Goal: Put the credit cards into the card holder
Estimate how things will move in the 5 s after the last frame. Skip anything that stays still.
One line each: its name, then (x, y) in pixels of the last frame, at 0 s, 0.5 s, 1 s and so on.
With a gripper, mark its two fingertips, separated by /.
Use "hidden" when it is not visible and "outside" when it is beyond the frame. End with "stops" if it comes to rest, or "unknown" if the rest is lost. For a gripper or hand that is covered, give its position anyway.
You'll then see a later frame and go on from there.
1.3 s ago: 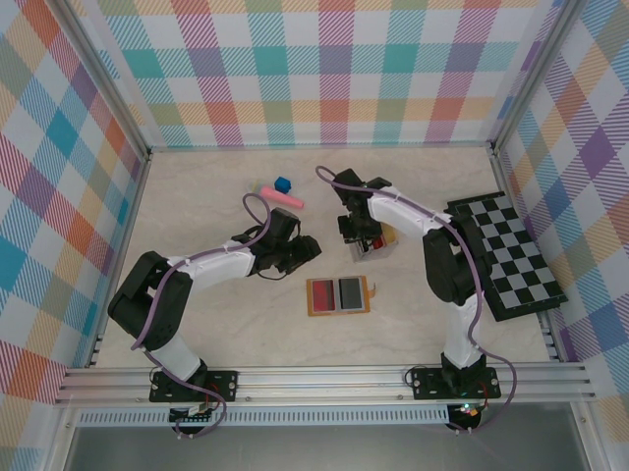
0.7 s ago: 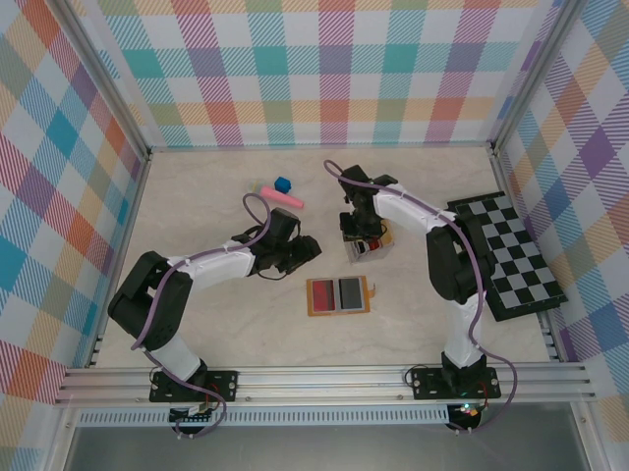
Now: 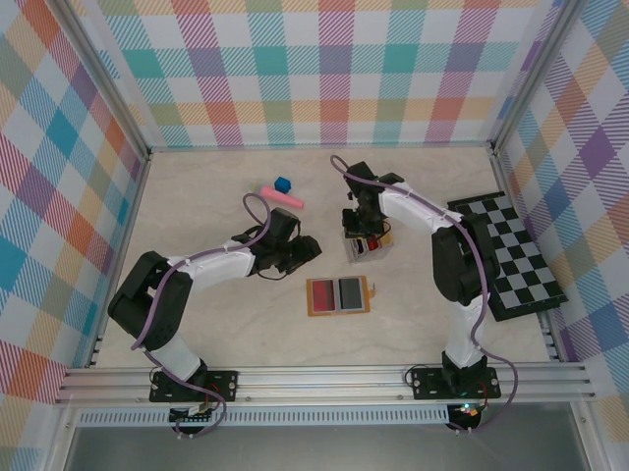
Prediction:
black credit card: (360, 242) (359, 241) (358, 240) (358, 239) (354, 222) (336, 216) (337, 214) (337, 212) (340, 209) (342, 209) (334, 222)
robot's left gripper: (303, 261)/(316, 252) (303, 262)/(316, 254) (304, 263)/(317, 254) (304, 263)/(317, 255) (306, 233)/(320, 218) (332, 213)/(335, 205) (333, 208)/(333, 208) (333, 207)/(334, 204) (333, 206)/(334, 203) (334, 207)/(334, 204) (332, 211)/(332, 211)
robot's right gripper: (350, 237)/(354, 237) (353, 237)/(356, 237) (353, 237)/(354, 237) (356, 234)/(356, 234) (358, 221)/(358, 221) (344, 213)/(344, 213) (340, 211)/(347, 216) (339, 209)/(343, 212) (342, 205)/(346, 209) (348, 204)/(349, 204) (362, 202)/(362, 203)

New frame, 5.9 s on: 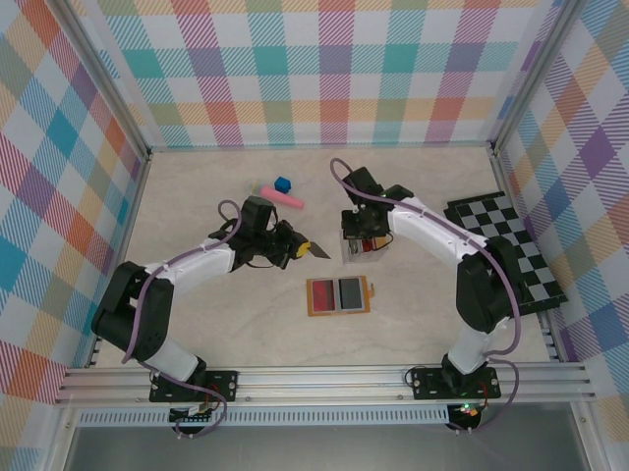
black credit card: (316, 250) (318, 246) (320, 243) (324, 238) (331, 233) (339, 228) (356, 260) (363, 281) (360, 282) (353, 281) (339, 279)
robot's left gripper: (308, 246)/(308, 246) (309, 246)/(309, 246) (312, 245)/(312, 245) (317, 225)/(317, 225) (326, 218)/(326, 218) (327, 223)/(329, 218) (304, 264)/(320, 255) (299, 293)/(316, 286) (306, 299)/(318, 294) (307, 299)/(316, 296) (304, 294)/(313, 291)
robot's right gripper: (353, 231)/(355, 231) (354, 232)/(355, 232) (349, 230)/(357, 230) (352, 218)/(365, 223) (338, 222)/(346, 227) (342, 222)/(342, 222) (362, 270)/(362, 270) (368, 281)/(368, 281) (361, 279)/(361, 279) (355, 280)/(355, 280) (339, 275)/(339, 275)

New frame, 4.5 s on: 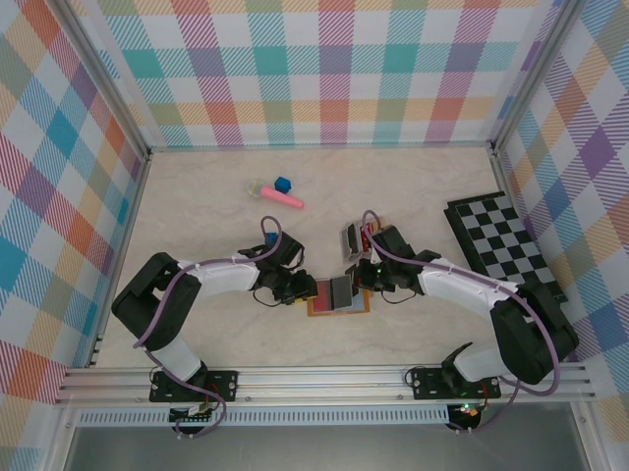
black credit card: (353, 281) (339, 279) (339, 282) (340, 289) (341, 293) (338, 293) (334, 293) (331, 293) stops
robot's left gripper: (307, 299)/(316, 296) (304, 294)/(313, 291) (297, 290)/(313, 285) (304, 296)/(315, 292) (307, 296)/(314, 294) stops
robot's right gripper: (355, 280)/(355, 280) (339, 275)/(339, 275) (347, 279)/(347, 279) (345, 288)/(345, 288) (347, 293)/(347, 293) (340, 294)/(340, 294) (330, 294)/(331, 294) (328, 291)/(338, 294) (325, 287)/(331, 288) (331, 284)/(339, 285) (326, 283)/(334, 284)

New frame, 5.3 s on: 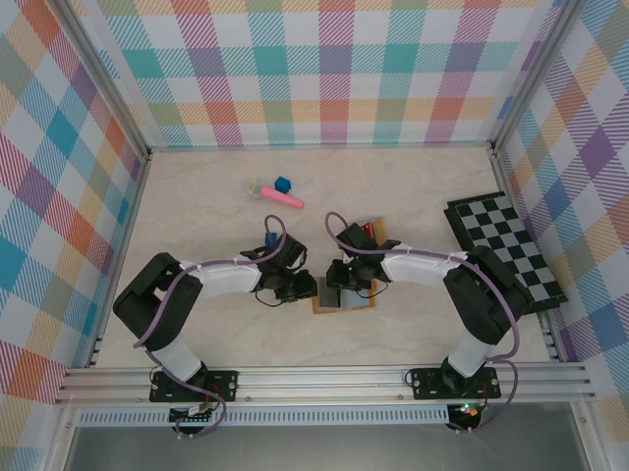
robot's left gripper: (309, 296)/(315, 294) (309, 295)/(315, 294) (309, 295)/(315, 294) (309, 295)/(315, 294) (307, 294)/(315, 292) (315, 250)/(328, 245) (329, 239)/(343, 234) (334, 244)/(348, 238) stops
robot's right gripper: (330, 283)/(339, 284) (326, 281)/(334, 282) (334, 282)/(343, 283) (327, 282)/(335, 283) (331, 276)/(344, 276) (387, 232)/(403, 236) (381, 223)/(400, 227) (378, 227)/(395, 229) (378, 231)/(394, 230) (380, 229)/(390, 227) (383, 226)/(386, 225)

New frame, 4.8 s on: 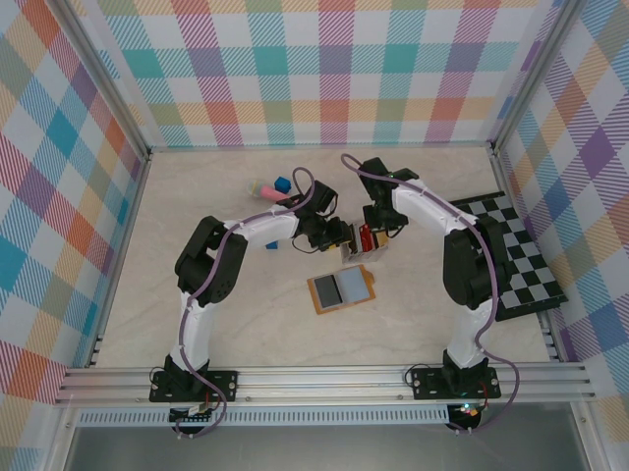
gold credit card: (380, 234) (379, 234) (377, 228) (371, 227) (359, 233) (347, 240) (340, 262) (334, 282) (335, 286) (342, 285) (347, 287)
robot's left gripper: (338, 244)/(347, 240) (338, 244)/(347, 240) (335, 246)/(347, 241) (330, 240)/(344, 230) (339, 245)/(345, 237) (341, 240)/(341, 240) (331, 270)/(331, 270) (330, 281)/(330, 281) (331, 284)/(331, 284) (338, 285)/(338, 285) (340, 289)/(342, 287)
robot's right gripper: (382, 227)/(386, 227) (383, 225)/(385, 225) (378, 221)/(379, 221) (367, 236)/(367, 236) (356, 234)/(356, 234) (356, 237)/(357, 238) (356, 268)/(372, 274) (360, 281)/(378, 282) (365, 281)/(371, 281) stops

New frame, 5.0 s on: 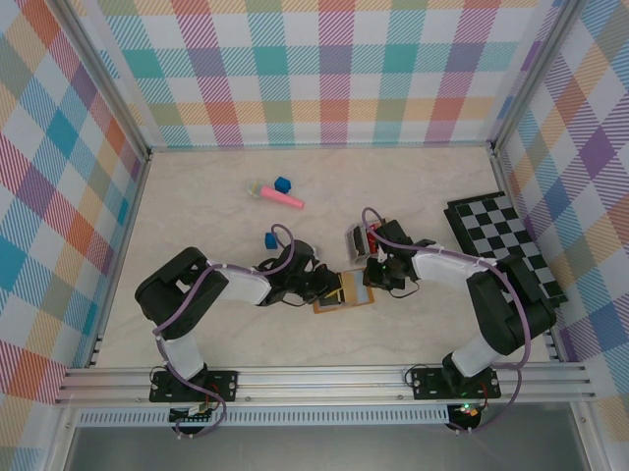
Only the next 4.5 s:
orange card holder: (342, 290) (342, 287) (337, 289) (331, 291) (332, 291) (331, 291) (337, 291) (351, 291) stops
robot's left gripper: (340, 289)/(342, 288) (346, 285)/(350, 282) (342, 291)/(353, 287) (332, 289)/(351, 285) (302, 282)/(329, 278) (300, 286)/(324, 278) (304, 287)/(323, 280) (335, 273)/(348, 267) (353, 284)/(367, 278) (351, 285)/(366, 279)

